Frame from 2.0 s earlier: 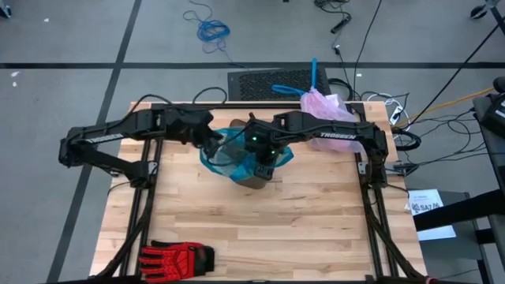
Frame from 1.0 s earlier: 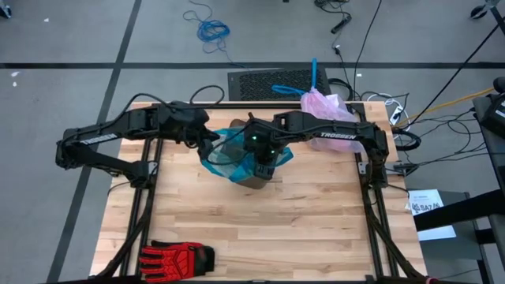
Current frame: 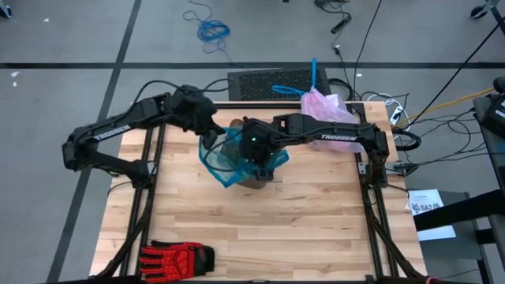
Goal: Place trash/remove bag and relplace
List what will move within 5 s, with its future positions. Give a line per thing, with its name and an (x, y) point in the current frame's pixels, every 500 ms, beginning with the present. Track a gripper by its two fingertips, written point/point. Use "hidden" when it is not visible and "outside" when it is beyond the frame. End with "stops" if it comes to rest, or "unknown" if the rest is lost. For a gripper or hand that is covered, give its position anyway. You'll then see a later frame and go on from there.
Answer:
robot's left gripper: (225, 133)/(225, 133) (231, 122)/(231, 122) (233, 113)/(233, 113) (239, 121)/(239, 121) (235, 121)/(235, 121) (215, 127)/(215, 127) (226, 150)/(226, 150) (225, 166)/(225, 166) (222, 174)/(222, 174) (221, 182)/(221, 182) (223, 184)/(223, 184)

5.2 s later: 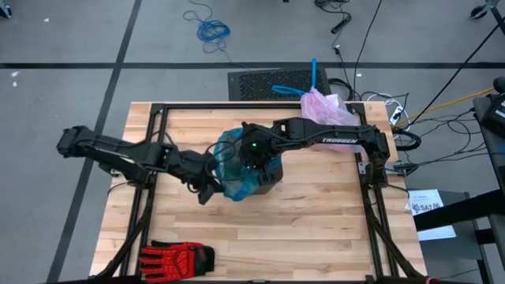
robot's left gripper: (224, 191)/(224, 191) (226, 183)/(226, 183) (228, 183)/(228, 183) (227, 183)/(227, 183) (228, 182)/(228, 182) (228, 182)/(228, 182) (228, 182)/(228, 182) (228, 180)/(228, 180) (228, 178)/(228, 178) (227, 176)/(229, 181) (222, 182)/(225, 186)
robot's right gripper: (247, 165)/(247, 165) (250, 166)/(250, 166) (252, 166)/(252, 166) (272, 156)/(272, 152) (273, 169)/(270, 157) (282, 168)/(282, 168) (288, 178)/(288, 178) (288, 183)/(288, 183) (287, 191)/(288, 185) (286, 193)/(288, 179) (275, 190)/(276, 184)

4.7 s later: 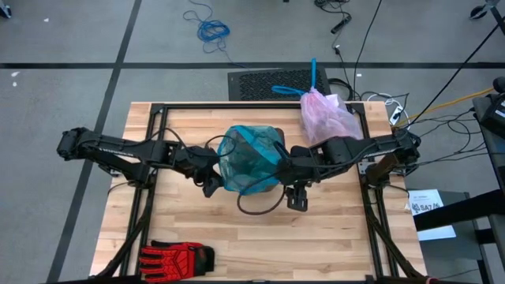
robot's left gripper: (223, 180)/(225, 185) (222, 183)/(224, 188) (218, 170)/(220, 174) (230, 167)/(232, 171) (238, 165)/(241, 170) (240, 165)/(243, 169) (239, 165)/(242, 170) (240, 168)/(241, 170) (240, 171)/(240, 171) stops
robot's right gripper: (285, 192)/(286, 179) (267, 181)/(267, 180) (267, 187)/(267, 187) (268, 189)/(268, 189) (262, 157)/(265, 147) (263, 145)/(269, 134) (273, 130)/(273, 130) (277, 128)/(277, 128) (264, 141)/(264, 139) (257, 147)/(257, 135) (258, 121)/(258, 120)

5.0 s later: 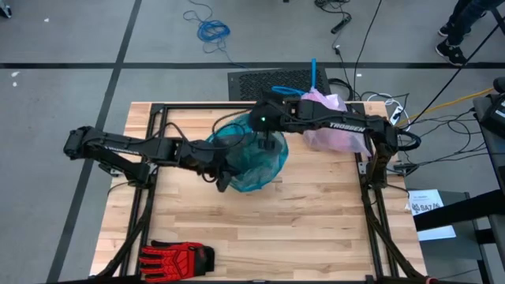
blue trash bag: (250, 152) (249, 155) (251, 159) (254, 164) stops
small brown trash bin: (252, 157) (254, 161) (256, 165) stops
robot's right gripper: (258, 121)/(258, 120) (260, 112)/(260, 112) (273, 129)/(273, 129) (283, 146)/(283, 146) (290, 158)/(290, 158) (298, 153)/(300, 145) (285, 175)/(283, 162) (272, 179)/(272, 168) (276, 196)/(276, 196) (282, 200)/(282, 200) (277, 193)/(277, 193)

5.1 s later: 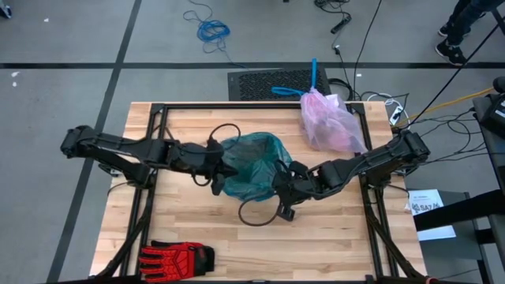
robot's left gripper: (239, 173)/(239, 173) (224, 186)/(224, 186) (223, 190)/(223, 190) (224, 180)/(224, 180) (229, 181)/(229, 181) (220, 189)/(220, 189) (219, 186)/(219, 186) (223, 167)/(223, 167) (217, 180)/(217, 180) (216, 184)/(216, 184) (218, 181)/(218, 181)

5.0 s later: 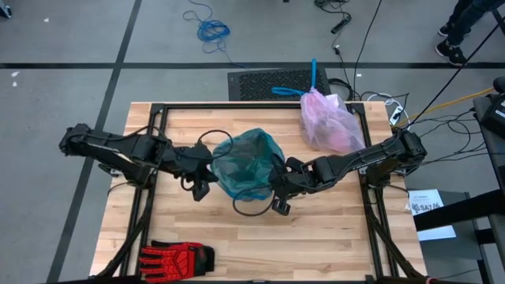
robot's left gripper: (218, 181)/(218, 181) (221, 185)/(221, 185) (224, 187)/(224, 187) (225, 185)/(225, 185) (226, 191)/(226, 191) (226, 189)/(226, 189) (222, 181)/(222, 181) (219, 187)/(219, 187) (232, 198)/(232, 198) stops
robot's right gripper: (274, 189)/(274, 189) (273, 186)/(273, 186) (277, 185)/(277, 185) (274, 191)/(276, 188) (269, 191)/(270, 185) (279, 187)/(280, 185) (282, 190)/(282, 190) (278, 189)/(278, 188) (275, 194)/(277, 188) (279, 171)/(282, 165) (291, 160)/(293, 156)

